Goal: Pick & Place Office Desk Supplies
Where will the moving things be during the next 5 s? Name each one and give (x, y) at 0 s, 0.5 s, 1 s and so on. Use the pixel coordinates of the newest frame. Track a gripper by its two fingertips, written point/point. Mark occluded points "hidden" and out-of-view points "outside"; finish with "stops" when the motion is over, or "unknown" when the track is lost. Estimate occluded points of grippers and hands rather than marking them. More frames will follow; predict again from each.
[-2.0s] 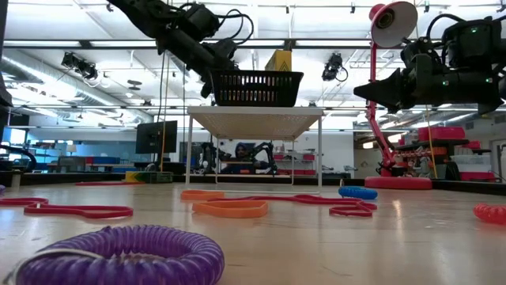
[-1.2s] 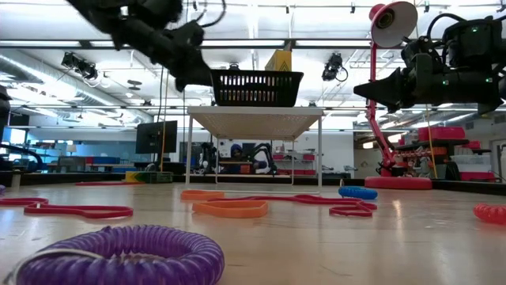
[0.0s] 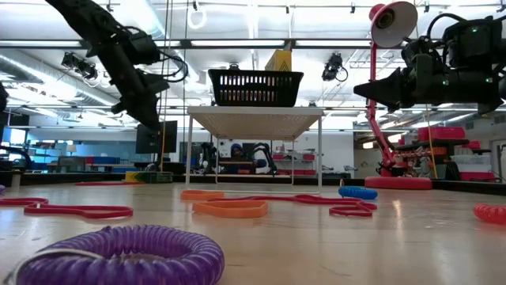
yellow and green crayon box: (149, 177) (149, 177) (149, 177) (149, 177) (149, 177) (145, 166) (148, 156) (157, 146) (141, 135) (138, 109) (145, 84)
robot's left gripper: (156, 131)/(159, 130) (154, 139)/(154, 139) (141, 156)/(148, 156) (134, 173)/(143, 172) (135, 174)/(137, 174) (134, 156)/(135, 156) (148, 136)/(148, 136) (157, 129)/(157, 129) (144, 118)/(144, 118) (139, 86)/(139, 86) (143, 55)/(143, 55)
robot's right gripper: (354, 91)/(353, 91) (354, 96)/(354, 96) (353, 82)/(353, 83) (353, 83)/(353, 83) (353, 83)/(353, 84) (353, 83)/(353, 83) (353, 83)/(353, 83) (353, 83)/(353, 83) (353, 83)/(353, 83) (354, 80)/(354, 80) (356, 71)/(356, 72)

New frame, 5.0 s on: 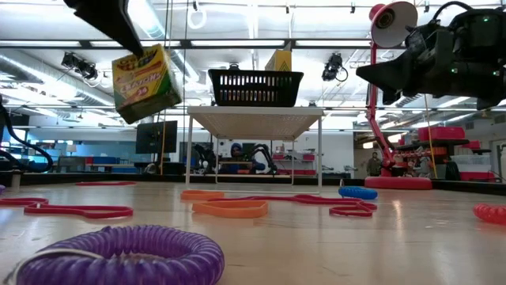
yellow and green crayon box: (145, 84) (238, 99) (289, 139) (293, 149) (293, 154) (293, 154) (293, 154) (293, 154) (293, 154) (290, 146) (272, 105)
robot's left gripper: (143, 55)/(143, 55) (229, 62)/(229, 62) (280, 99)/(280, 99) (284, 107)/(284, 107) (277, 81)/(272, 101) (178, 106)/(177, 107) (150, 47)/(150, 47) (177, 84)/(177, 83) stops
robot's right gripper: (356, 71)/(356, 72) (362, 67)/(362, 68) (375, 67)/(374, 68) (379, 66)/(378, 66) (378, 66)/(378, 67) (347, 76)/(347, 77) (316, 78)/(320, 83) (286, 82)/(307, 98) (279, 105)/(309, 123) (286, 139)/(310, 147) (254, 52)/(271, 66)

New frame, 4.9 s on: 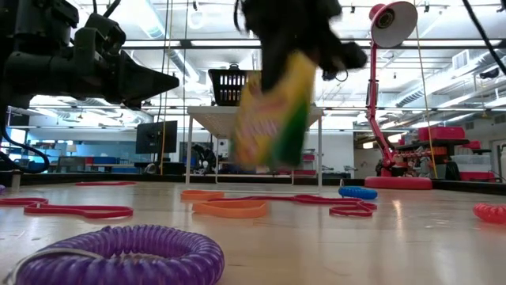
yellow and green crayon box: (274, 113) (264, 74) (255, 35) (257, 46) (259, 57) (260, 66) (258, 70) (254, 76) (249, 78) stops
robot's right gripper: (269, 95)/(283, 104) outside (253, 22)/(262, 30) (254, 34)/(263, 41) (250, 50)/(261, 56) (255, 55)/(266, 61) (252, 65)/(263, 70) (247, 63)/(262, 70) (240, 59)/(257, 68) (240, 58)/(256, 66) (248, 51)/(261, 59)

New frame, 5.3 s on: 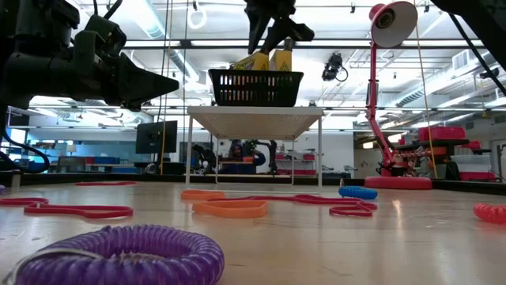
yellow and green crayon box: (250, 78) (251, 78) (252, 78) (262, 77) stops
robot's right gripper: (250, 54)/(259, 59) (253, 59)/(257, 62) (257, 58)/(258, 58) (268, 57)/(269, 58) (270, 58)/(274, 59) (256, 39)/(271, 47) (283, 11)/(285, 12) (278, 15)/(278, 15) (316, 30)/(316, 31) (342, 71)/(342, 71) (354, 81)/(354, 81)

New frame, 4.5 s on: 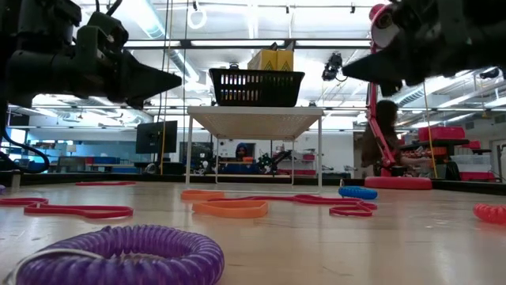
orange rubber band: (202, 195) (202, 195) (202, 195) (202, 196) (202, 196) (200, 195) (193, 185) (184, 127) (173, 49) (183, 35) (217, 60)
robot's left gripper: (181, 81)/(180, 81) (183, 78)/(183, 77) (192, 118)/(192, 118) (195, 179)/(188, 183) (207, 194)/(205, 199) (196, 203)/(196, 204) (190, 185)/(190, 185) (189, 115)/(189, 115) (176, 14)/(176, 14) (191, 19)/(191, 19) (226, 51)/(226, 51)
robot's right gripper: (342, 71)/(342, 71) (354, 81)/(354, 81) (363, 94)/(363, 95) (360, 87)/(360, 87) stops

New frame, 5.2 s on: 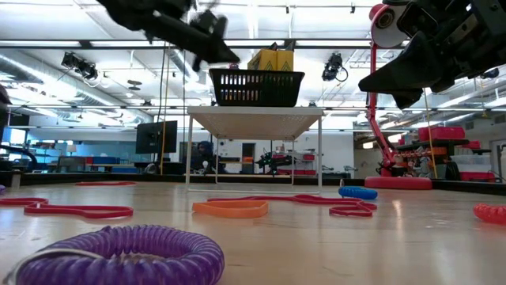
robot's left gripper: (240, 61)/(240, 61) (251, 99)/(253, 98) (245, 88)/(249, 84) (221, 90)/(222, 89) (198, 85)/(198, 83) (194, 84)/(194, 82) (195, 75)/(195, 72) (178, 84)/(177, 83) (155, 99)/(154, 98) (111, 107)/(111, 107) (53, 120)/(50, 119)

